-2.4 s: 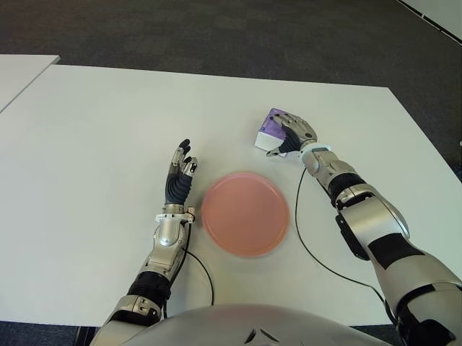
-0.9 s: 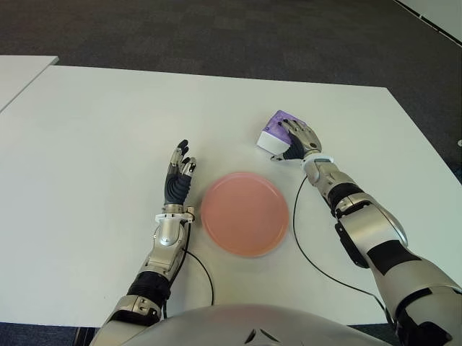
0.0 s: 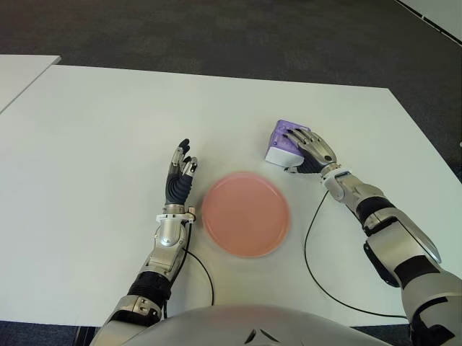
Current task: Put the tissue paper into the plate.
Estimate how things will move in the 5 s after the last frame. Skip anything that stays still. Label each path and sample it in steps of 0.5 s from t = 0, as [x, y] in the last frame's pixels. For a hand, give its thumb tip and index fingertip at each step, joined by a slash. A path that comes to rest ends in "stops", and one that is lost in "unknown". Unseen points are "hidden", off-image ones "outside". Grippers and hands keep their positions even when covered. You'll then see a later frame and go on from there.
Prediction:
purple tissue pack: [287, 144] [298, 154] [303, 161] [306, 171] [307, 182] [302, 179] [300, 174] stops
right robot hand: [284, 170]/[283, 135] [299, 181]/[292, 145] [308, 189]/[295, 152] [316, 202]/[297, 162] [325, 211]/[299, 168] [323, 191]/[303, 145] [317, 179]/[305, 129] [314, 176]/[306, 124] [312, 174]/[307, 120] [312, 183]/[302, 134] [315, 194]/[297, 150]

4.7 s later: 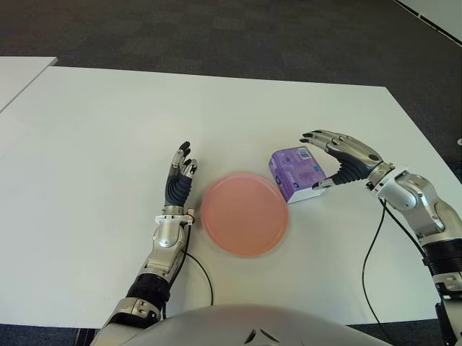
right robot hand: [313, 187]/[300, 141] [316, 199]/[295, 156] [316, 205]/[291, 164] [312, 206]/[287, 167] [306, 203]/[284, 164] [303, 198]/[283, 160] [302, 193]/[284, 153] [302, 188]/[288, 144] [302, 187]/[288, 143] [300, 190]/[284, 149] [297, 192]/[280, 154]

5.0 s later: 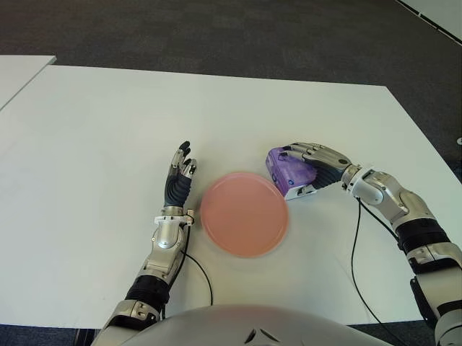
purple tissue pack: [292, 172] [291, 170] [289, 168] [287, 165] [285, 160] [285, 159] stops
right robot hand: [297, 192]/[280, 154] [295, 191]/[280, 153] [291, 190]/[279, 150] [287, 188]/[279, 148] [282, 185]/[278, 144] [280, 183]/[279, 143] [279, 182]/[280, 144] [278, 180]/[282, 145] [276, 180]/[283, 147] stops

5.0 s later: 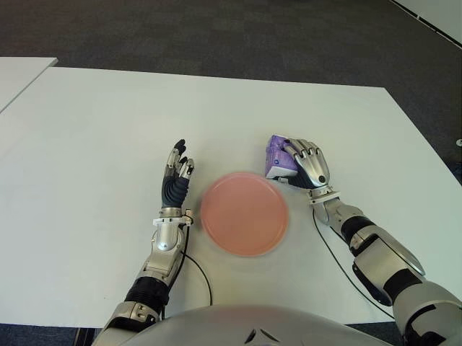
purple tissue pack: [283, 157] [285, 131] [288, 108] [292, 91] [287, 100] [272, 143] [257, 187] [250, 204] [250, 205] [249, 205] [248, 208]
right robot hand: [274, 178]/[282, 148] [274, 155]/[286, 121] [275, 135]/[292, 98] [276, 122]/[298, 82] [273, 131]/[292, 89] [267, 173]/[273, 129] [262, 214]/[254, 170] [259, 231]/[246, 187] [258, 231]/[244, 188] [255, 231]/[242, 189] [250, 237]/[227, 182]

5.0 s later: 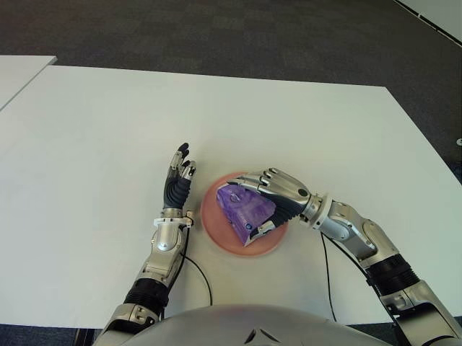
left robot hand: [193, 162]/[186, 145] [193, 163]/[186, 146] [194, 163]/[187, 146] [194, 163]/[188, 146] [195, 163]/[188, 145] [194, 163]/[188, 145] [194, 163]/[188, 144] [190, 162]/[183, 144] [189, 162]/[181, 144] [190, 163]/[182, 145] [186, 166]/[176, 147]
right robot hand: [250, 237]/[227, 182] [250, 232]/[230, 179] [256, 189]/[249, 135] [262, 147]/[268, 91] [269, 116]/[287, 61] [279, 135]/[303, 89] [288, 155]/[319, 117] [292, 161]/[326, 127] [292, 160]/[327, 127] [292, 160]/[326, 128] [281, 174]/[308, 148]

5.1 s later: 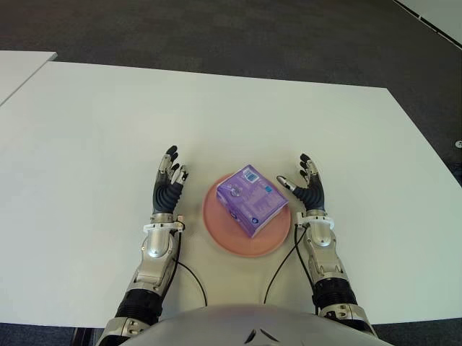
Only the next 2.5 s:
left robot hand: [185, 167]/[174, 147] [180, 177]/[170, 157] stops
right robot hand: [278, 178]/[302, 156] [284, 167]/[310, 147] [286, 165]/[310, 146] [286, 166]/[309, 147] [285, 170]/[306, 150] [287, 172]/[306, 152]

